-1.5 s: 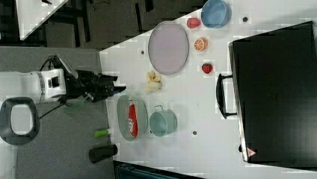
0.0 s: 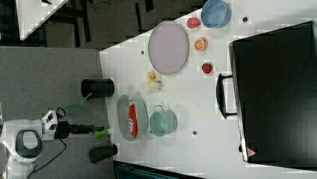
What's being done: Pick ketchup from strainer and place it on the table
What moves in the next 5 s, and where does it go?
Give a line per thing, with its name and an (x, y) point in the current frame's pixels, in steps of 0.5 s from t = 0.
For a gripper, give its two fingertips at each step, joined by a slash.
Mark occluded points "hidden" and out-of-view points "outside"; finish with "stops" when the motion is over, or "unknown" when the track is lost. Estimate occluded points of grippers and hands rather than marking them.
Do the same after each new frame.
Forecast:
red ketchup bottle: (133, 119) (133, 119) (133, 119) (133, 119) (132, 119) (128, 119) (101, 121) (109, 106) (127, 85) (145, 71) (161, 82)
black robot gripper: (104, 129)/(101, 130) (113, 126)/(109, 127) (125, 124)/(121, 125) (137, 123)/(132, 123) (135, 122)/(132, 122) (133, 123)/(129, 123) (106, 126)/(102, 126) (114, 111)/(110, 112) (133, 92)/(128, 92) (151, 78)/(146, 78) (167, 88)/(162, 88)

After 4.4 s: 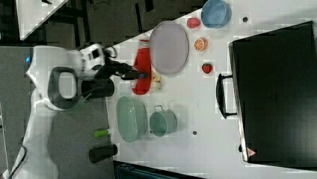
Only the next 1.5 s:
red ketchup bottle: (142, 69) (158, 79) (174, 90) (188, 92)
black robot gripper: (148, 76)/(143, 76) (164, 86)/(159, 86) (179, 96)/(175, 96) (194, 100)/(189, 99)

